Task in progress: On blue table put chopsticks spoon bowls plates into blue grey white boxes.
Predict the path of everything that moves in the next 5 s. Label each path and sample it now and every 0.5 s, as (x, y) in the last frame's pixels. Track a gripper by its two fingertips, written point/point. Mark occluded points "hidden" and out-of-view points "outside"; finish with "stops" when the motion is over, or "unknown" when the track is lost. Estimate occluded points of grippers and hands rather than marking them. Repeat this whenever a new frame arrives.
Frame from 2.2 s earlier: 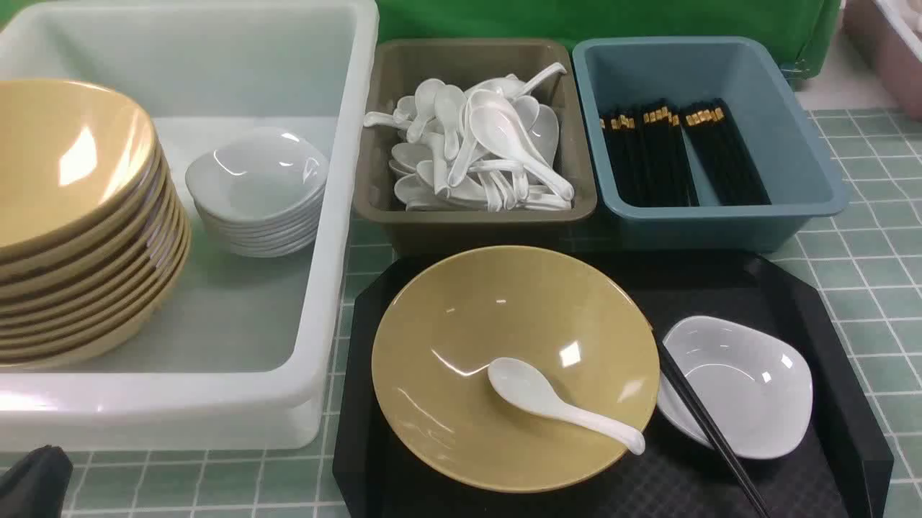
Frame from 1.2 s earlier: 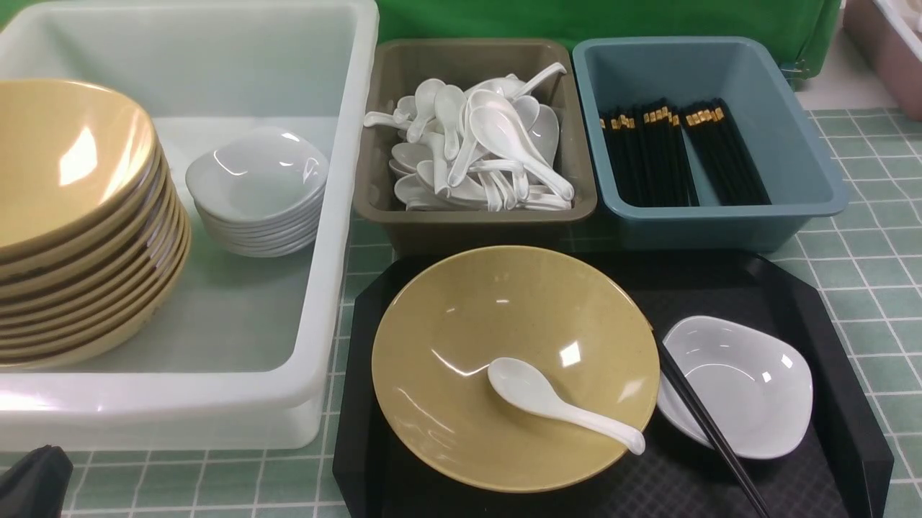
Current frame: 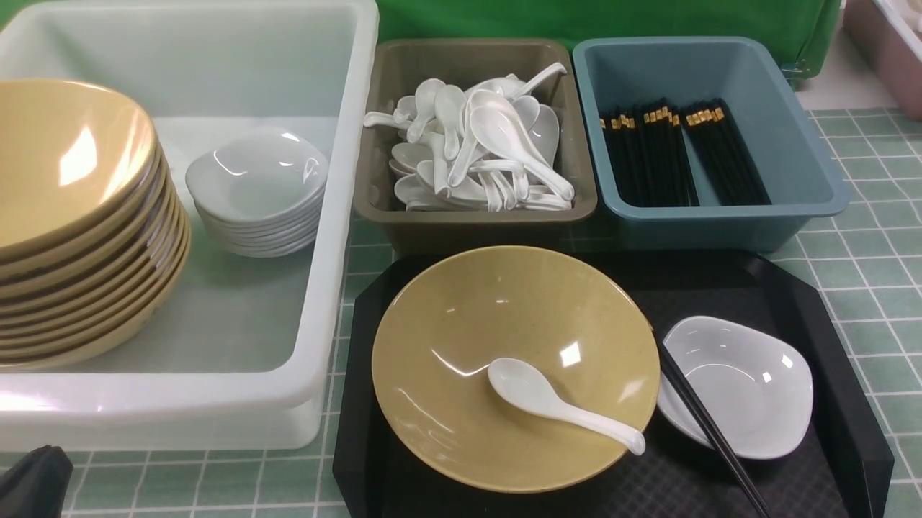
black chopsticks: (712, 426) (712, 426) (712, 426) (712, 426) (712, 426) (712, 426) (712, 426) (712, 426) (720, 427) (739, 372) (747, 214)
robot's left gripper: (59, 463)/(60, 463) (121, 444)/(121, 444) (141, 428)/(141, 428) (42, 327)/(42, 327) (216, 263)/(216, 263) (316, 324)/(316, 324) (314, 324)/(314, 324) (313, 322)/(313, 322) (312, 323)/(312, 323) (311, 325)/(311, 325) (401, 219)/(402, 220)
robot's right gripper: outside outside outside outside (781, 394)/(784, 390) (698, 393)/(729, 369) (682, 411)/(719, 384) (680, 409)/(718, 383) (681, 422)/(719, 396) (696, 415)/(710, 406) (741, 181)/(758, 176)

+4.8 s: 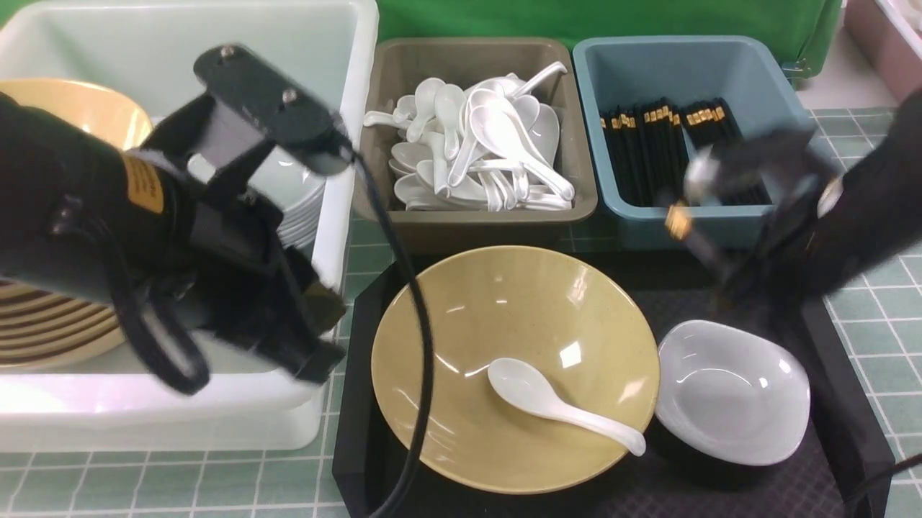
black chopsticks: (749, 292) (743, 98) (663, 101) (664, 155) hidden (664, 155) (664, 155) (664, 155) (664, 155) hidden (664, 155)
white soup spoon: (559, 403) (559, 403) (559, 403) (559, 403) (559, 403) (557, 404) (518, 315) (501, 109) (509, 113) (513, 145) (513, 145)
robot's left gripper: (326, 311)/(326, 311) (466, 18)/(466, 18) (428, 59)/(428, 59) (294, 276)/(295, 276) (247, 347)/(247, 348) (251, 364)/(251, 365) (272, 297)/(272, 297) (281, 213)/(281, 213) (298, 214)/(298, 214) (390, 209)/(409, 221) (423, 255)/(464, 284)
robot's right gripper: (728, 315)/(743, 308) (706, 38)/(723, 36) (658, 68)/(685, 68) (649, 166)/(690, 146) (578, 364)/(606, 321) (537, 443)/(562, 400) (519, 374)/(531, 354) (462, 68)/(482, 54) (489, 24)/outside (615, 162)/(644, 137) (746, 280)/(762, 261)

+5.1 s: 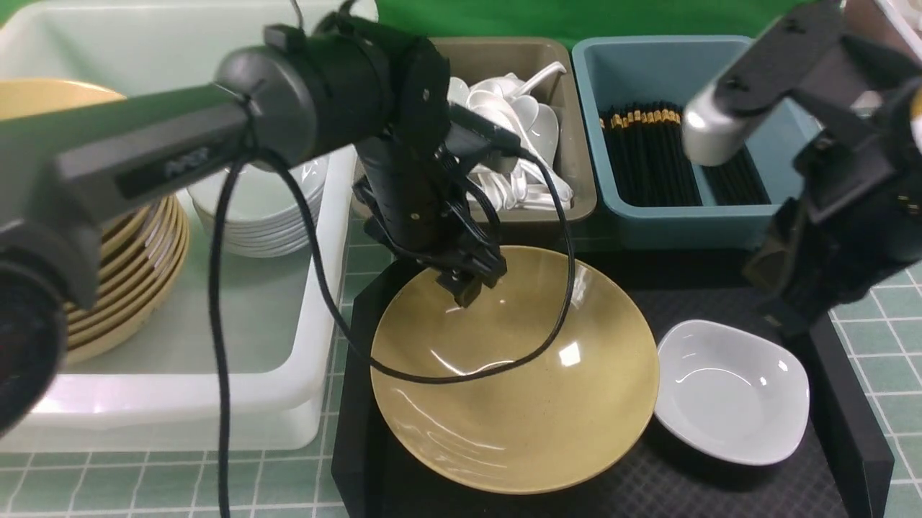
large tan bowl: (516, 368) (426, 262) (336, 155) (159, 155) (17, 154) stops
small white dish: (732, 393) (730, 393) (728, 393) (728, 393) (728, 393) (728, 393) (728, 393) (728, 393) (716, 337) (636, 213) (344, 26)
robot's left gripper: (427, 267)/(468, 295) (465, 285)/(466, 285) (30, 57)/(31, 57) outside outside outside (436, 202)/(496, 224) (649, 309)/(703, 341) (672, 353)/(695, 371) (634, 83)/(634, 84) outside
robot's right gripper: (760, 277)/(777, 259) (734, 254)/(751, 234) (441, 217)/(455, 182) (372, 267)/(383, 230) (378, 261)/(387, 223) (409, 229)/(419, 191) (679, 276)/(697, 248) (898, 399)/(918, 370) (902, 405)/outside (816, 307)/(833, 282) (460, 266)/(463, 259)

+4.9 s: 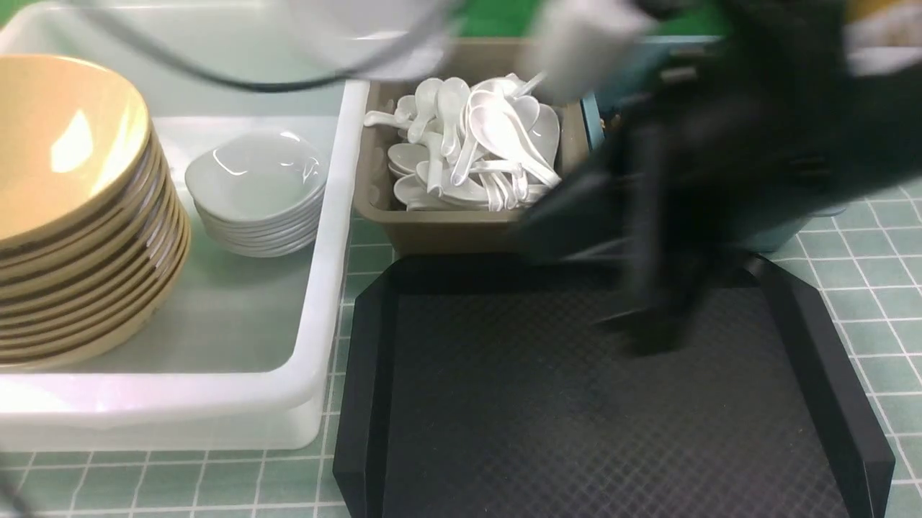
small white dish: (372, 11) (232, 86) (245, 138) (254, 168) stops
robot's left gripper: outside (183, 49)/(183, 50) (212, 108)/(215, 109) (158, 22)/(212, 36) (30, 20)/(35, 21) (0, 348)/(1, 348) outside (6, 429)/(7, 429) stops
robot's right gripper: (529, 242)/(532, 236) (398, 327)/(400, 320) (426, 308)/(428, 300) (431, 303)/(434, 295) (535, 335)/(537, 327) (673, 371)/(676, 361) (856, 302)/(860, 290) (849, 320)/(853, 306) (883, 316)/(887, 305) outside outside

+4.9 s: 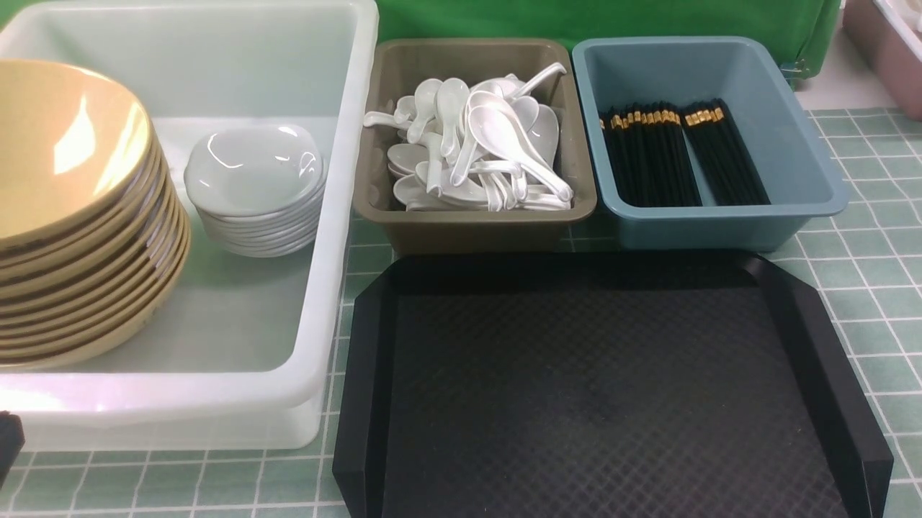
robot's left gripper: (7, 430)/(8, 430) (7, 430)/(8, 430) (7, 430)/(8, 430) (7, 430)/(8, 430) (1, 428)/(2, 428) (37, 409)/(37, 409) (43, 463)/(43, 463) stops

